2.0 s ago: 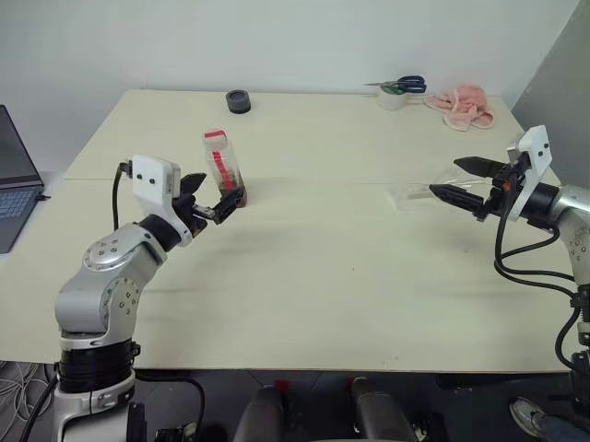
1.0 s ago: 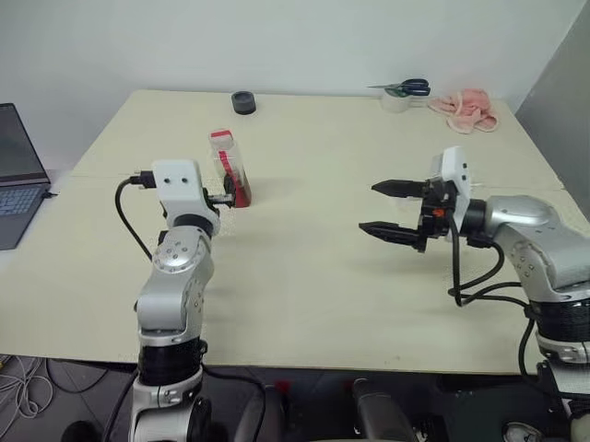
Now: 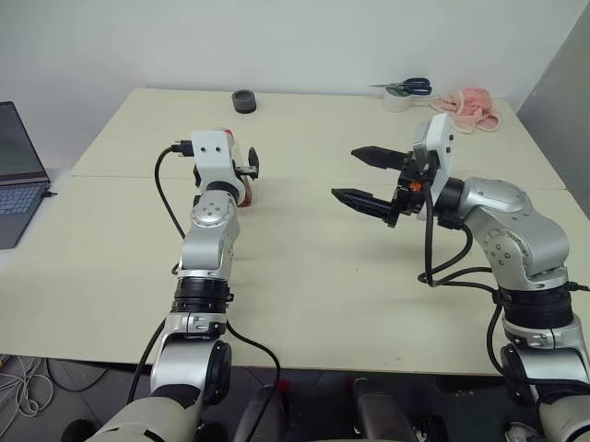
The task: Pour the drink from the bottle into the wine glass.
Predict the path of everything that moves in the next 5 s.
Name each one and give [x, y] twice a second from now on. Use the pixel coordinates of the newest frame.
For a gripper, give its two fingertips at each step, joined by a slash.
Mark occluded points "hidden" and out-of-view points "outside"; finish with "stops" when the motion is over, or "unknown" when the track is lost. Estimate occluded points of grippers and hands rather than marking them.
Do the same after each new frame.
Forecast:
clear drink bottle with red stripe: [230, 170] [230, 170] [233, 168] [264, 178] [307, 212] [315, 216] [313, 215] [327, 228] [324, 231] [322, 225] [321, 219]
bottle cap with red stripe: [221, 136] [221, 136] [224, 134] [260, 142] [311, 174] [317, 179] [316, 177] [334, 189] [328, 192] [327, 188] [326, 183]
left gripper: [203, 148]/[253, 146] [204, 147]/[251, 146] [212, 145]/[249, 144] [247, 153]/[280, 156] [297, 182]/[326, 200] [305, 189]/[334, 207] [303, 188]/[333, 204] [324, 192]/[355, 215] [319, 196]/[348, 217] [316, 193]/[345, 214] [313, 190]/[342, 210]
right gripper: [350, 153]/[331, 191] [350, 153]/[331, 192] [352, 156]/[332, 193] [360, 146]/[335, 180] [327, 151]/[299, 181] [333, 163]/[302, 187] [323, 168]/[301, 185] [334, 176]/[325, 203] [327, 153]/[328, 201] [329, 160]/[322, 196] [330, 167]/[315, 191]

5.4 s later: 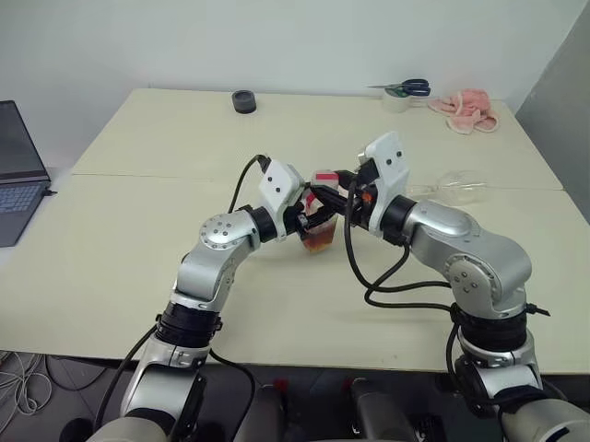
clear drink bottle with red stripe: [320, 215] [327, 221] [335, 231] [336, 235] [336, 230] [334, 231] stops
bottle cap with red stripe: [325, 180] [332, 186] [340, 194] [339, 197] [340, 193] [338, 194] stops
left gripper: [311, 188]/[339, 207] [319, 193]/[347, 215] [329, 199]/[356, 225] [330, 203]/[358, 225] [330, 198]/[357, 222] stops
right gripper: [331, 172]/[310, 187] [330, 172]/[316, 200] [330, 172]/[325, 216] [352, 168]/[329, 206] [349, 174]/[323, 204] [365, 185]/[345, 217] [346, 178]/[323, 211] [338, 174]/[314, 206] [339, 172]/[316, 205] [341, 171]/[318, 204] [344, 170]/[322, 203]

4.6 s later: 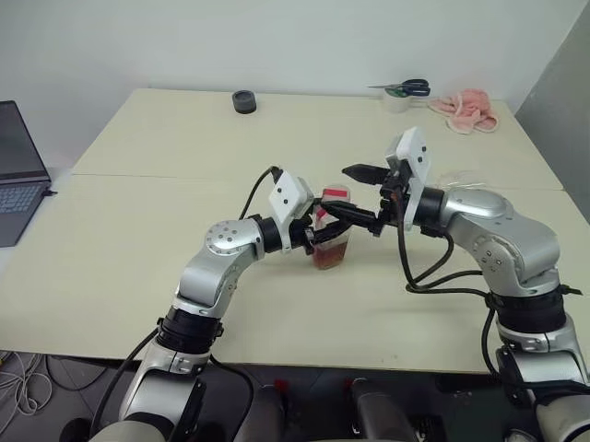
clear drink bottle with red stripe: [331, 231] [330, 232] [330, 232] [330, 232] [332, 229] [332, 229] [336, 230] [328, 227] [270, 197] [219, 182] [205, 181]
bottle cap with red stripe: [336, 195] [335, 196] [335, 196] [335, 196] [337, 190] [397, 171] [464, 246] [441, 240] [435, 239] hidden hidden
left gripper: [326, 199]/[353, 222] [326, 200]/[353, 222] [325, 200]/[353, 222] [325, 201]/[353, 223] [325, 197]/[356, 219] [325, 198]/[355, 220] [329, 199]/[359, 220] [322, 196]/[351, 216] [255, 172]/[288, 180] [198, 159]/[231, 160] [180, 166]/[219, 165]
right gripper: [341, 170]/[319, 203] [344, 170]/[323, 203] [336, 181]/[320, 219] [336, 180]/[318, 206] [337, 177]/[324, 197] [401, 160]/[383, 173] [472, 238]/[453, 242] [498, 224]/[452, 228] [411, 187]/[382, 214] [329, 202]/[308, 238] [311, 199]/[289, 235]

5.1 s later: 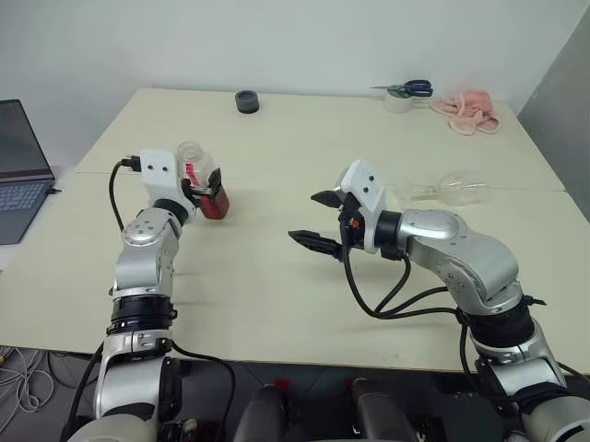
clear drink bottle with red stripe: [204, 181] [204, 181] [204, 181] [196, 183] [190, 185] [193, 184] [189, 184] [184, 185] [187, 185] stops
bottle cap with red stripe: hidden hidden [441, 242] [435, 240] [431, 239] [434, 239] [430, 237] stops
clear wine glass: [445, 190] [445, 190] [445, 190] [439, 188] [436, 188] [444, 185] [438, 154] [328, 161] [303, 191] [314, 194] [317, 194]
left gripper: [179, 168]/[218, 168] [139, 222]/[188, 222] [207, 217]/[246, 230] [261, 204]/[294, 227] [303, 192]/[331, 224] [296, 189]/[325, 220] [285, 189]/[315, 219] [246, 197]/[277, 222] [231, 202]/[264, 225] [235, 197]/[268, 220] [226, 197]/[261, 218]
right gripper: [311, 197]/[288, 233] [348, 189]/[326, 224] [390, 183]/[370, 197] [416, 187]/[401, 180] [437, 192]/[426, 169] [439, 190]/[434, 175] [434, 166]/[420, 159] [337, 175]/[321, 176] [312, 203]/[298, 206] [321, 205]/[307, 208] [330, 206]/[316, 214]

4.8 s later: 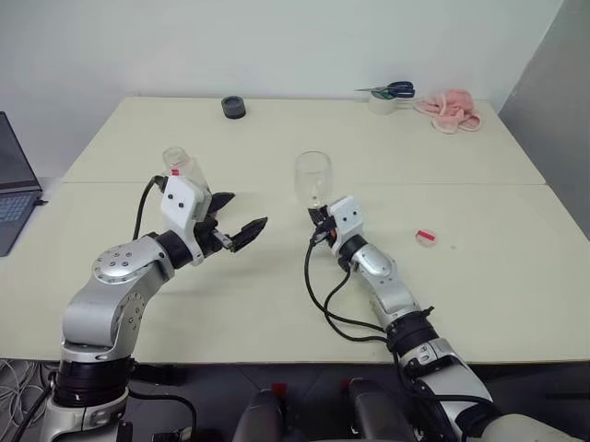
clear drink bottle with red stripe: [190, 185] [190, 185] [190, 185] [195, 183] [200, 181] [201, 180] [217, 165] [247, 131] [280, 126] [290, 123] [298, 121]
bottle cap with red stripe: [426, 238] hidden hidden [435, 239] stops
clear wine glass: [316, 194] [318, 195] [320, 195] [326, 195] [332, 195] stops
left gripper: [235, 194]/[268, 217] [209, 202]/[246, 218] [183, 209]/[224, 219] [161, 187]/[207, 189] [163, 175]/[211, 175] [178, 171]/[220, 172] [204, 145]/[235, 155] [244, 96]/[269, 125] [294, 102]/[296, 133] [313, 107]/[305, 139] [322, 106]/[312, 138]
right gripper: [322, 205]/[308, 208] [346, 208]/[331, 224] [371, 211]/[354, 240] [357, 158]/[339, 200] [346, 132]/[329, 176] [343, 137]/[327, 182] [361, 156]/[343, 198] [400, 187]/[378, 223] [402, 192]/[375, 229] stops

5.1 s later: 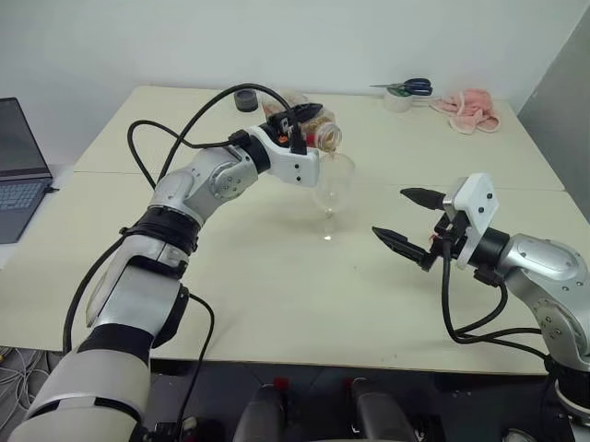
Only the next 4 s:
clear drink bottle with red stripe: [299, 121] [300, 119] [300, 120] [298, 119] [296, 118] [284, 122] [244, 150] [210, 183] [211, 184]
left gripper: [324, 106]/[313, 138] [325, 108]/[314, 140] [324, 110]/[313, 142] [322, 109]/[312, 141] [320, 107]/[311, 139] [298, 103]/[304, 132] [234, 126]/[264, 140] [186, 162]/[219, 169] [179, 152]/[217, 179]
right gripper: [399, 192]/[372, 227] [400, 189]/[372, 225] [402, 184]/[373, 220] [402, 184]/[374, 220] [403, 184]/[374, 220] [394, 169]/[365, 210] [355, 152]/[330, 199] [335, 159]/[317, 206] [384, 157]/[367, 196]

